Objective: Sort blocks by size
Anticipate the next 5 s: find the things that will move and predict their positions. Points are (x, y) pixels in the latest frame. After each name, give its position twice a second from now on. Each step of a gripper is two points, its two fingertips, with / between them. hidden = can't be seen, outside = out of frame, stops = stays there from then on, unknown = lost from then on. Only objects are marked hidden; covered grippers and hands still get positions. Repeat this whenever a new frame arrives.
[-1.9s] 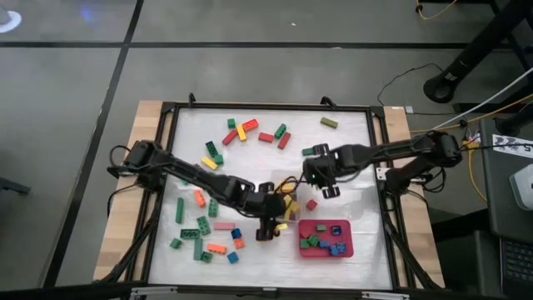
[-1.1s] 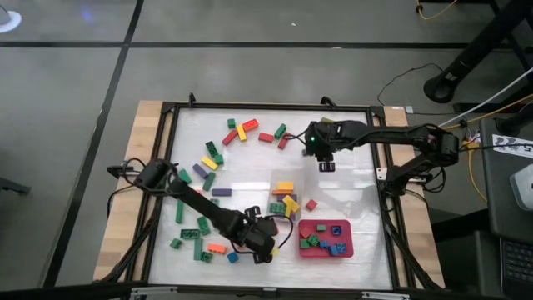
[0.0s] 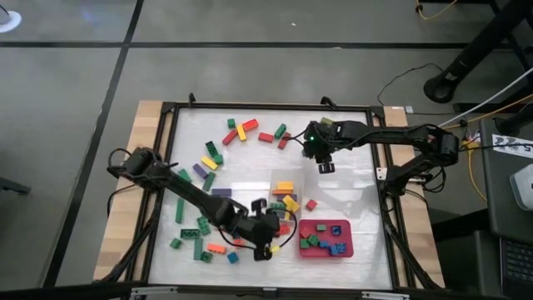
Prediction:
long orange brick: (281, 229) (283, 219) (285, 210) (287, 201) (285, 197) hidden hidden hidden (279, 196) stops
robot's left gripper: (279, 227)/(279, 231) (282, 196)/(284, 204) (280, 190)/(282, 201) (286, 203)/(288, 215) (276, 200)/(278, 210) (277, 196)/(279, 207) (281, 194)/(282, 205) (268, 195)/(269, 207) (258, 207)/(260, 219) stops
robot's right gripper: (315, 156)/(314, 148) (315, 146)/(315, 138) (315, 148)/(314, 140) (316, 149)/(316, 142) (317, 146)/(317, 138) (308, 160)/(307, 152) (295, 174)/(293, 165) (307, 157)/(308, 149) (312, 155)/(314, 147) (310, 158)/(312, 151) (312, 162)/(314, 155)

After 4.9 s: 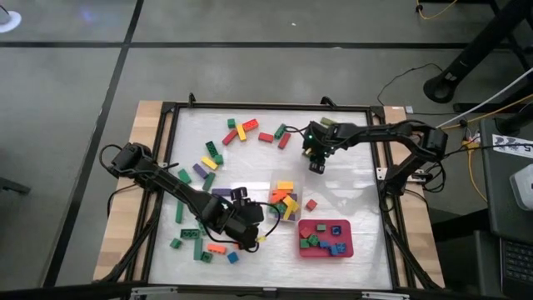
long green block: (310, 155) (308, 156) (300, 159) (290, 178) (290, 199) (296, 210) (296, 210) (296, 210) (296, 210) (296, 210) hidden
small dark blue brick: hidden hidden hidden (236, 233) hidden hidden hidden hidden hidden hidden (310, 227)
robot's left gripper: (257, 209)/(259, 221) (257, 209)/(259, 221) (242, 195)/(245, 207) (230, 193)/(236, 204) (238, 219)/(246, 227) (233, 230)/(243, 233) (233, 232)/(243, 234) (236, 232)/(243, 235) (242, 231)/(246, 233) (287, 232)/(289, 236) (313, 222)/(314, 228)
robot's right gripper: (311, 160)/(314, 153) (313, 162)/(314, 157) (303, 158)/(304, 153) (294, 186)/(293, 181) (293, 197)/(291, 190) (292, 197)/(291, 189) (292, 197)/(290, 189) (296, 197)/(294, 190) (306, 194)/(304, 186) (325, 184)/(324, 176) (335, 158)/(337, 150)

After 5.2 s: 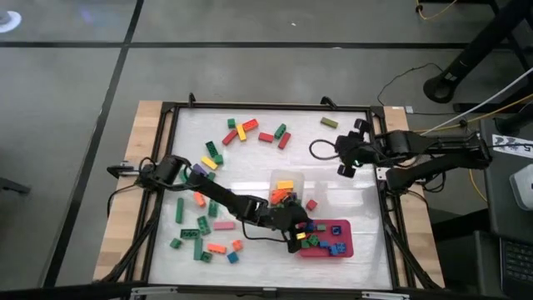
small dark blue brick: (310, 227) hidden (305, 236) stops
long olive green block: (329, 122) (329, 122) (329, 122) (329, 123) (328, 123) (327, 124) (323, 124) (316, 130) (306, 149) (296, 167) (289, 179)
robot's left gripper: (313, 222)/(314, 231) (311, 220)/(312, 231) (303, 216)/(305, 227) (300, 212)/(302, 222) (299, 211)/(301, 221) (299, 211)/(301, 221) (294, 211)/(296, 220) (283, 203)/(284, 211) (266, 206)/(268, 214) (253, 233)/(255, 241) (246, 244)/(249, 252)
robot's right gripper: (337, 147)/(340, 139) (333, 134)/(336, 127) (331, 123)/(335, 118) (332, 123)/(335, 118) (329, 125)/(332, 121) (328, 126)/(331, 122) (327, 130)/(329, 127) (315, 131)/(316, 129) (297, 167)/(297, 163) (295, 182)/(295, 176) (292, 182)/(291, 172)

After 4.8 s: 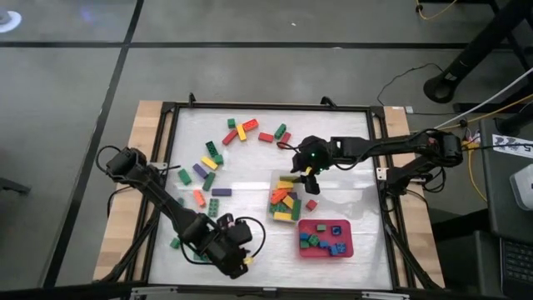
robot's left gripper: (247, 242)/(250, 250) (243, 242)/(246, 249) (241, 234)/(245, 242) (238, 234)/(244, 246) (237, 239)/(243, 251) (242, 241)/(246, 248) (259, 239)/(260, 240) (240, 248)/(245, 257) (238, 246)/(243, 256) stops
robot's right gripper: (292, 181)/(291, 173) (292, 184)/(292, 175) (295, 186)/(294, 177) (299, 187)/(298, 179) (305, 184)/(303, 175) (321, 181)/(317, 172) (328, 205)/(323, 195) (328, 213)/(323, 202) (325, 225)/(319, 214) stops

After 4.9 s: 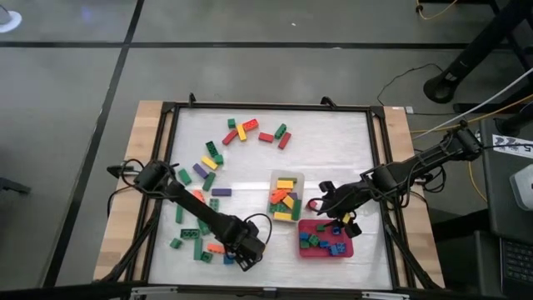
blue cube: (228, 259) (228, 259) (228, 259) (228, 259) (228, 259) hidden hidden hidden hidden hidden (309, 237)
robot's left gripper: (236, 245)/(242, 254) (260, 250)/(262, 255) (303, 232)/(304, 239) (313, 225)/(313, 234) (246, 251)/(247, 260) (235, 254)/(234, 265) (231, 255)/(230, 265) (230, 253)/(230, 263) (236, 253)/(236, 260) (287, 246)/(286, 253) (313, 231)/(312, 241)
robot's right gripper: (323, 227)/(318, 216) (327, 215)/(324, 204) (329, 199)/(328, 189) stops

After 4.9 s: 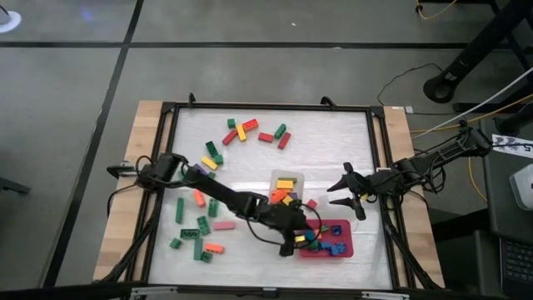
blue cube: (309, 235) (307, 243) (306, 249) stops
long pink block: (224, 226) (224, 226) (224, 226) (224, 226) hidden hidden hidden hidden (278, 207) stops
robot's left gripper: (312, 233)/(311, 242) (288, 229)/(288, 240) (236, 231)/(237, 242) (226, 221)/(228, 231) (228, 224)/(228, 227) (268, 223)/(268, 225) (283, 201)/(284, 207) (226, 178)/(229, 185) (196, 171)/(202, 175) (199, 174)/(206, 174) (200, 174)/(207, 172)

